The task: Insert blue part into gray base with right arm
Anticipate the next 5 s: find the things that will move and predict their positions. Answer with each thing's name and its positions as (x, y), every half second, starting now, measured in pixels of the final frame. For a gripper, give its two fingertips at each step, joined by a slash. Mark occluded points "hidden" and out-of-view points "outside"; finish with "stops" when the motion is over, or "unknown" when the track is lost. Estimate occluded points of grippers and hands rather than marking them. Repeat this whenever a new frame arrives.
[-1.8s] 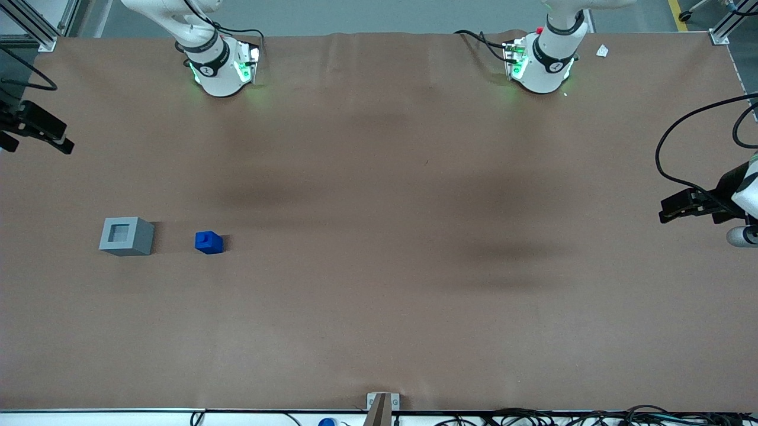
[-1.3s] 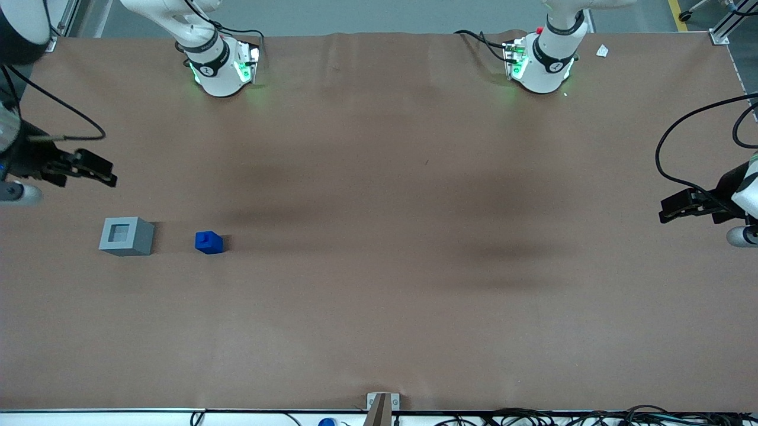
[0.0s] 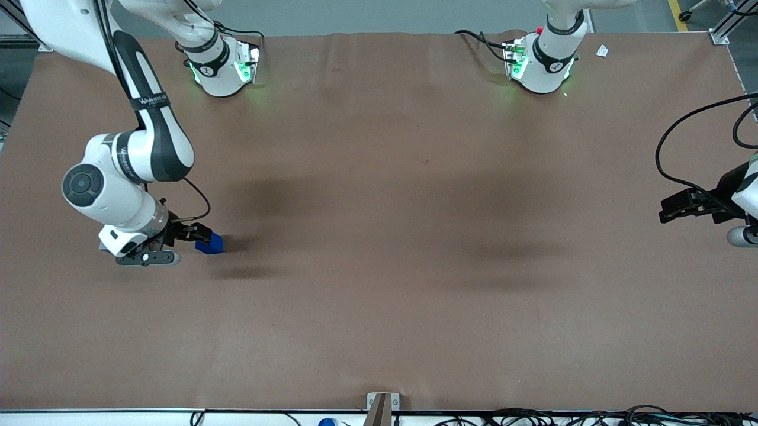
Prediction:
blue part: (210, 243) (210, 243) (210, 243) (210, 243) (207, 245) (204, 248) (168, 245) (136, 238) (125, 235) (115, 232) (104, 228)
gripper: (174, 243)/(208, 241) (185, 243)/(217, 242) (189, 242)/(220, 240) (191, 243)/(220, 242) (198, 244)/(214, 243) (193, 249)/(210, 248) (155, 245)/(173, 245) (122, 237)/(140, 237) (99, 228)/(117, 228) (87, 225)/(105, 225) (89, 228)/(107, 228)

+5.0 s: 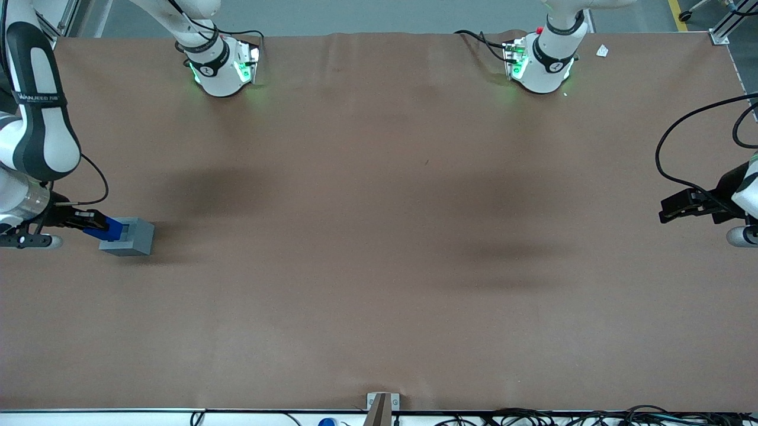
gripper: (90, 228)/(108, 228) (93, 230)/(111, 230) (94, 229)/(112, 229) (97, 229)/(114, 229) (97, 229)/(114, 229) (97, 229)/(115, 229) (97, 229)/(114, 229) (96, 230)/(115, 229) (91, 230)/(118, 229) (85, 222)/(119, 222) (94, 205)/(129, 207)

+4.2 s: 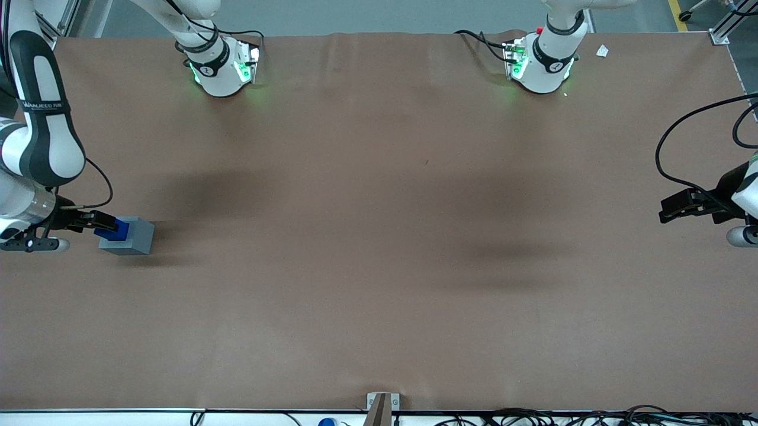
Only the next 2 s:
gripper: (84, 230)/(117, 229) (88, 215)/(122, 215) (93, 201)/(130, 203) (75, 179)/(116, 179) (47, 154)/(92, 153)

